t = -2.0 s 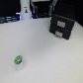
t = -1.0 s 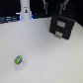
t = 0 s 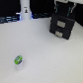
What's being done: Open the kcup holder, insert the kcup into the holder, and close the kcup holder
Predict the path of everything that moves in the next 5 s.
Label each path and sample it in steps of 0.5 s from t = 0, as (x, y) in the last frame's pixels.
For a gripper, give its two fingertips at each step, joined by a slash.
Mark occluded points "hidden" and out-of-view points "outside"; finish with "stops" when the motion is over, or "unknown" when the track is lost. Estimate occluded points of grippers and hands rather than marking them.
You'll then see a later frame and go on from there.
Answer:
black k-cup holder drawer with gray handle: (62, 22) (62, 22) (62, 22) (62, 22) (62, 22) (62, 23) (62, 25) (61, 27) (61, 29) (60, 31) (60, 32)
robot gripper: (56, 13)/(68, 16) (58, 16)/(68, 20) (57, 22)/(67, 26) (56, 25)/(66, 29) (57, 26)/(65, 29) (57, 27)/(64, 30) (55, 30)/(64, 33) (54, 33)/(63, 37) (53, 37)/(62, 41) (52, 39)/(61, 44) (51, 41)/(61, 47)

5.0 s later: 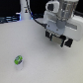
robot gripper: (51, 41)/(61, 47) (48, 41)/(60, 51) (42, 43)/(53, 56) (34, 46)/(41, 61) (24, 50)/(26, 65) (22, 54)/(22, 70) (19, 58)/(18, 74) (19, 59)/(18, 74) (19, 59)/(18, 73) (20, 58)/(19, 70) (20, 59)/(19, 67)

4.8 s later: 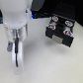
white k-cup with green lid: hidden hidden hidden hidden (34, 37) (42, 28) (52, 21) (60, 16) (64, 17) (65, 18) (63, 21)
robot gripper: (20, 58)/(19, 68) (19, 60)/(19, 67) (20, 58)/(20, 64) (22, 53)/(23, 59) (32, 37)/(35, 43) (42, 24)/(46, 29) (50, 17)/(56, 20) (58, 12)/(65, 14) (61, 12)/(69, 14) (62, 14)/(69, 16) (61, 17)/(68, 19)

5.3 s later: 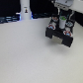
white k-cup with green lid: (63, 22) (63, 20) (63, 20) (62, 23) (61, 24) (61, 26) (61, 27) stops
robot gripper: (60, 18)/(67, 20) (60, 16)/(68, 19) (60, 16)/(67, 19) (59, 19)/(66, 22) (59, 20)/(65, 23) (58, 23)/(65, 26) (58, 23)/(67, 26) (58, 22)/(71, 25) (57, 20)/(71, 23) (55, 23)/(70, 26) (52, 33)/(68, 37)

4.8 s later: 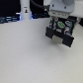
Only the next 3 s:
black k-cup holder drawer with gray handle: (60, 32) (60, 32) (60, 32) (60, 30) (61, 28) (62, 25) (62, 23)
robot gripper: (53, 29)/(70, 33) (51, 38)/(66, 44) (51, 43)/(64, 45) (53, 42)/(65, 42) (58, 38)/(68, 38) (60, 34)/(69, 33) (61, 30)/(70, 28)

